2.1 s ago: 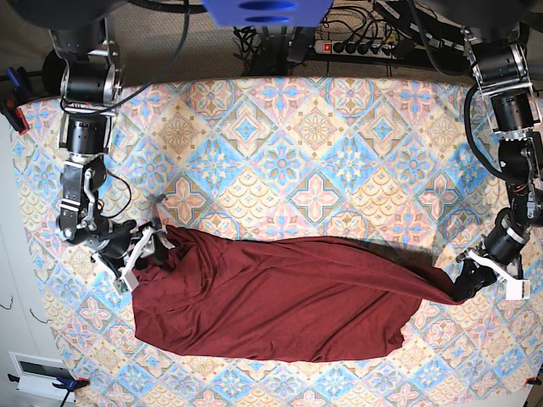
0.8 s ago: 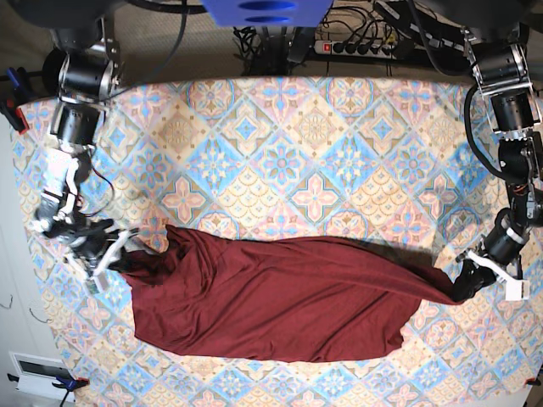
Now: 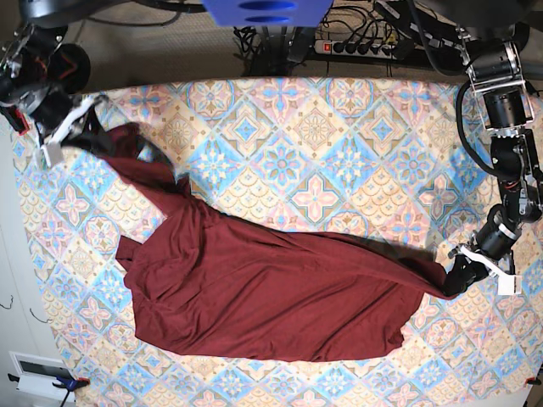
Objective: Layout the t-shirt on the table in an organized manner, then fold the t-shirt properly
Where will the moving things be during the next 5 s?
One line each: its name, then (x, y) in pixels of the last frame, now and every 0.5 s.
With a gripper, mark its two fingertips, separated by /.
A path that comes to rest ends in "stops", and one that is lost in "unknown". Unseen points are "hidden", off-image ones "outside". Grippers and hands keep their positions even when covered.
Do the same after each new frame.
dark red long-sleeved t-shirt: (261, 287) (259, 277) (259, 271) (263, 273) (268, 276) (273, 273) stops
robot's left gripper: (445, 287)/(444, 287) (457, 287)/(457, 287) (463, 289)/(462, 289) (458, 283)/(457, 283) (444, 279)/(443, 279) (450, 276)/(449, 276) (448, 271)/(447, 271) stops
robot's right gripper: (113, 146)/(112, 146) (199, 96)/(198, 97) (242, 109)/(241, 111) (267, 154)/(266, 156) (322, 212)/(320, 214) (291, 230)/(284, 241) (160, 243)/(145, 252) (151, 247)/(136, 249) (143, 270)/(129, 270) (143, 273)/(129, 272) (143, 271)/(133, 270)

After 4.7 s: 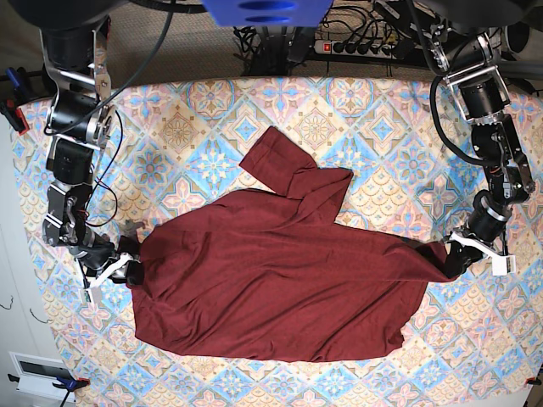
dark red long-sleeved t-shirt: (274, 271) (274, 271) (275, 274) (242, 320) (224, 343) (238, 350) (263, 356) (243, 340) (239, 293) (232, 248) (244, 220)
robot's left gripper: (447, 269)/(446, 269) (447, 271)/(446, 271) (450, 282)/(449, 282) (469, 363)/(468, 363) outside outside outside (505, 378)/(504, 378) (517, 305)/(516, 305) (487, 235)/(486, 235) (470, 168)/(469, 167)
robot's right gripper: (143, 273)/(129, 272) (145, 259)/(139, 258) (119, 292)/(118, 292) (50, 325)/(49, 325) outside outside outside outside outside (9, 231)/(7, 232) (42, 174)/(41, 175)

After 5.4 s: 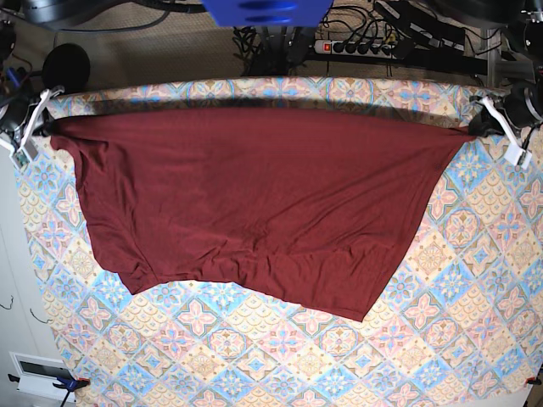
dark red long-sleeved t-shirt: (253, 198) (255, 187) (255, 181) (252, 182) (252, 182) (252, 182) (267, 184) (283, 185) (295, 187) stops
robot's left gripper: (473, 123)/(472, 123) (465, 93)/(464, 93) (482, 94)/(467, 85) (482, 180)/(462, 178) (416, 249)/(396, 252) (395, 259)/(374, 271) (368, 256)/(360, 257) (452, 231)/(451, 231) (462, 225)/(461, 226) (460, 226)/(446, 227) (459, 224)/(445, 225)
robot's right gripper: (52, 120)/(51, 120) (66, 87)/(65, 88) (51, 98)/(42, 103) (30, 145)/(18, 149) (48, 191)/(37, 194) (69, 198)/(58, 201) (70, 198)/(58, 200) (81, 230)/(70, 233) (165, 258)/(153, 264) (191, 306)/(171, 311) (198, 278)/(179, 282)

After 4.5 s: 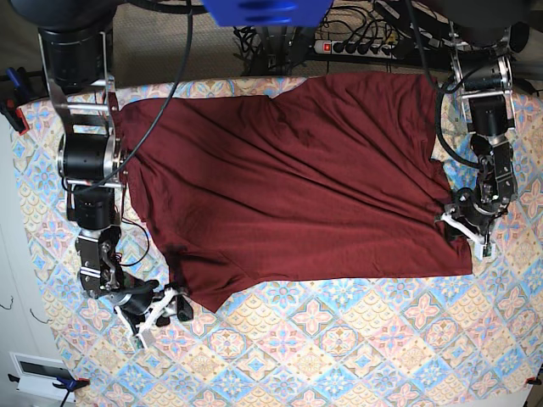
dark red long-sleeved t-shirt: (295, 187) (295, 187) (295, 187) (295, 187) (300, 182) (301, 173) (299, 171) (299, 171) (300, 171) (300, 171) (297, 179)
robot's right gripper: (191, 306)/(171, 311) (198, 278)/(179, 282) (200, 260)/(181, 263) (191, 264)/(190, 264) (195, 214)/(194, 215) (192, 157)/(192, 159) (144, 249)/(127, 260) (189, 246)/(173, 255) (220, 253)/(205, 262) (228, 259)/(227, 260) (222, 347)/(221, 348)

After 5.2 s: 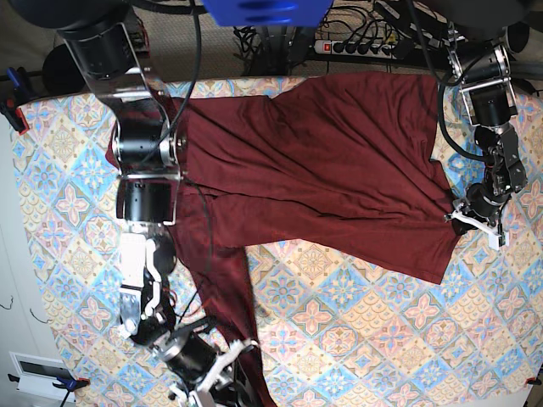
dark red long-sleeved t-shirt: (295, 182) (297, 182) (298, 178) (298, 178) (298, 178) (299, 178) (306, 184) (316, 192) stops
robot's left gripper: (465, 221)/(454, 224) (462, 235)/(450, 236) (454, 240)/(435, 241) (382, 271)/(362, 270) (354, 261)/(320, 259) (348, 267)/(341, 267) (433, 338)/(431, 338) (420, 323)/(404, 323) (417, 271)/(398, 275) (456, 226)/(433, 239) (447, 224)/(424, 236)
robot's right gripper: (253, 391)/(251, 392) (356, 381)/(355, 382) (364, 312)/(349, 334) (257, 255)/(241, 275) (232, 248)/(214, 268) (219, 241)/(201, 259) (211, 225)/(192, 242) (211, 218)/(193, 234) (217, 263)/(201, 277) (219, 239)/(204, 251) (230, 246)/(229, 247)

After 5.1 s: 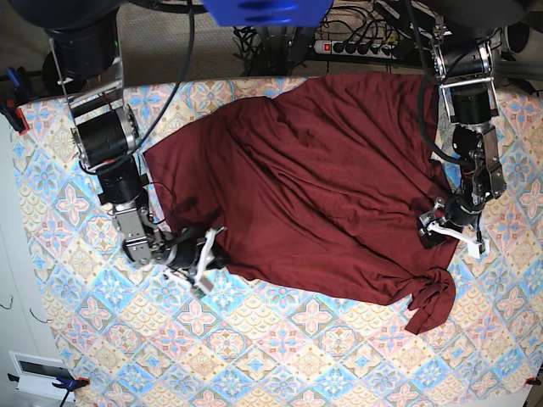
dark red long-sleeved t-shirt: (316, 192) (302, 207) (291, 215) (288, 216) (293, 219) (298, 221) (305, 224) stops
robot's left gripper: (444, 225)/(422, 236) (444, 228)/(422, 239) (448, 244)/(426, 256) (432, 258)/(411, 272) (404, 271)/(404, 271) (476, 290)/(475, 291) (482, 283)/(469, 292) (465, 227)/(451, 234) (436, 172)/(413, 181) (419, 125)/(392, 133) (417, 147)/(410, 150)
robot's right gripper: (223, 251)/(222, 252) (152, 291)/(151, 291) (102, 312)/(100, 312) (94, 305)/(92, 305) (96, 292)/(95, 292) (99, 288)/(97, 288) (107, 294)/(88, 296) (124, 220)/(106, 230) (120, 201)/(102, 211) stops

